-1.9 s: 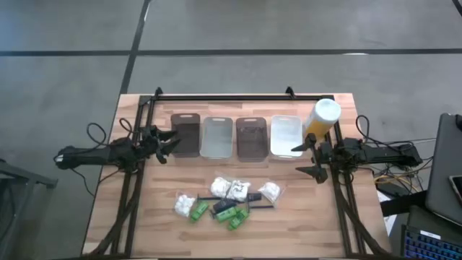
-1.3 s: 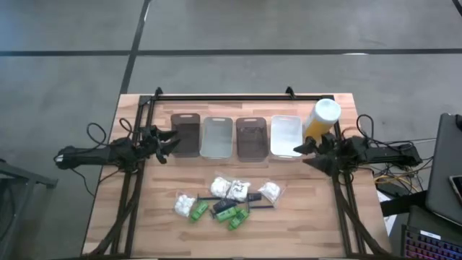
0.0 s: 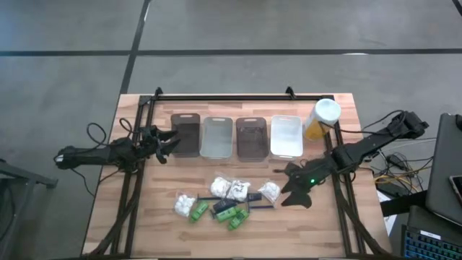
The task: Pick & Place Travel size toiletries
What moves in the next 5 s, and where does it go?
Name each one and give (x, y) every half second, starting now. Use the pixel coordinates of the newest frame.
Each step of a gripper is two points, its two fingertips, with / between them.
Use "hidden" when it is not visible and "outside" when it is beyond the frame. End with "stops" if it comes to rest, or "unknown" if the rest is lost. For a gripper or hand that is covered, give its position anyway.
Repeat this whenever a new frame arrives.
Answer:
dark blue razor: (261, 207) (261, 207) hidden hidden hidden hidden hidden (285, 145) stops
small green bottle: (238, 220) (238, 220) (238, 220) (238, 220) (237, 220) (235, 225) stops
robot's right gripper: (281, 205)/(281, 194) (273, 210)/(274, 193) (264, 215)/(264, 201) (263, 215)/(263, 204) (264, 216)/(263, 205) (263, 212)/(262, 211) (262, 204)/(263, 203) (278, 144)/(279, 144) (285, 144)/(288, 145) (258, 153)/(266, 146) (268, 193)/(273, 183)

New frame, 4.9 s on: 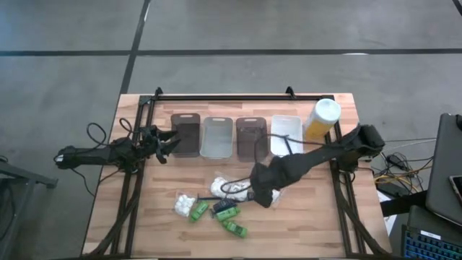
bag of cotton balls: (270, 191) hidden (270, 191) (270, 191) (270, 192) (269, 192) (267, 195) (260, 169) (252, 140) (248, 129) hidden
robot's right gripper: (262, 190)/(267, 179) (273, 204)/(279, 196) (273, 200)/(277, 189) (272, 199)/(279, 193) (280, 186)/(289, 182) (272, 192)/(281, 186) (268, 198)/(272, 194) (263, 185)/(263, 185) (252, 122)/(253, 121) (248, 127)/(254, 123) (247, 166)/(253, 155)

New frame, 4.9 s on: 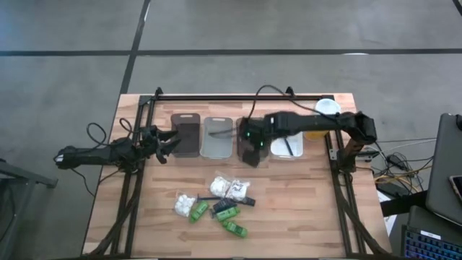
bag of cotton balls: (237, 190) (237, 190) (237, 190) (236, 190) (237, 181) (242, 162) (254, 139) (250, 147) stops
robot's left gripper: (179, 133)/(182, 141) (179, 133)/(182, 141) (179, 134)/(180, 138) (178, 132)/(179, 135) (183, 145)/(183, 149) (184, 156)/(182, 161) (175, 174)/(176, 178) (178, 186)/(176, 195) (177, 194)/(181, 199) (187, 185)/(188, 194) (189, 192)/(187, 200)
robot's right gripper: (246, 156)/(251, 144) (244, 189)/(254, 185) (240, 187)/(252, 187) (236, 188)/(249, 189) (233, 185)/(240, 186) (245, 157)/(245, 157) (255, 133)/(257, 133) (251, 130)/(261, 123) (255, 140)/(266, 131) stops

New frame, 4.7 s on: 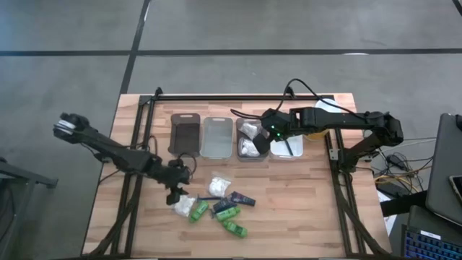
bag of cotton balls: (183, 204) (183, 206) (194, 185) (210, 161) (225, 155) (231, 146) (250, 136) stops
robot's left gripper: (188, 184)/(188, 194) (187, 196)/(186, 201) (195, 186)/(195, 186) (207, 151)/(207, 151) (225, 150)/(225, 150) (227, 149)/(228, 151) (211, 132)/(216, 146) (211, 165)/(211, 178) (208, 180)/(211, 190) (216, 190)/(220, 196) (220, 189)/(220, 189)
robot's right gripper: (255, 142)/(266, 132) (256, 141)/(266, 133) (252, 149)/(261, 140) (239, 157)/(243, 143) (227, 158)/(233, 144) (234, 147)/(235, 145) (250, 134)/(250, 134) (253, 138)/(257, 137) (249, 136)/(260, 127) (248, 136)/(259, 126) (249, 145)/(257, 137)

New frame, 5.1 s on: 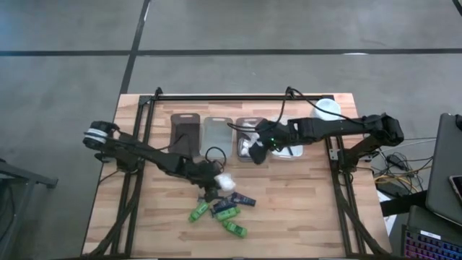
bag of cotton balls: (224, 182) (218, 154) (220, 150) (224, 155) (225, 156) (224, 153) (227, 154) (230, 158) (230, 159) (228, 157) (247, 144)
robot's left gripper: (220, 188)/(220, 188) (217, 161)/(217, 161) (218, 158)/(218, 158) (225, 166)/(225, 166) (224, 164)/(224, 164) (223, 158)/(223, 158) (229, 163)/(229, 163) (227, 167)/(227, 167) (228, 166)/(228, 167) (225, 166)/(226, 169) (207, 164)/(210, 174)
robot's right gripper: (249, 150)/(257, 142) (237, 163)/(242, 161) (234, 138)/(235, 144) (230, 136)/(230, 144) (232, 145)/(236, 150) (231, 146)/(235, 153) (231, 144)/(233, 150) (233, 147)/(233, 151) (233, 153)/(234, 154) (233, 152)/(233, 152) (246, 139)/(246, 139)

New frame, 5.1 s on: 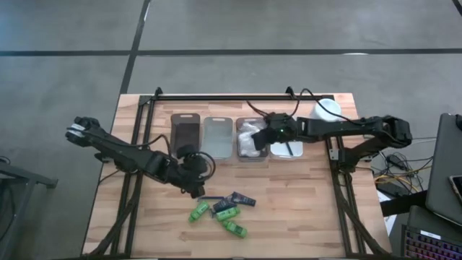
dark blue razor: (209, 198) (209, 198) (209, 198) (209, 198) (209, 198) (210, 195) (223, 159) (231, 151) (238, 148) (239, 153) (240, 155)
robot's left gripper: (206, 164)/(210, 175) (201, 183)/(203, 193) (203, 193)/(202, 204) (211, 192)/(210, 202) (212, 194)/(211, 200) (212, 192)/(212, 193) (224, 158)/(225, 159) (234, 143)/(234, 144) (240, 146)/(240, 147) (242, 151)/(242, 152) (243, 151)/(243, 152)
robot's right gripper: (252, 137)/(252, 137) (253, 137)/(255, 137) (250, 141)/(259, 136) (257, 146)/(266, 139) (259, 147)/(268, 141) (260, 147)/(266, 142) (258, 146)/(262, 138) (244, 146)/(248, 134) (241, 145)/(245, 133) (239, 150)/(242, 137) (240, 149)/(241, 144)

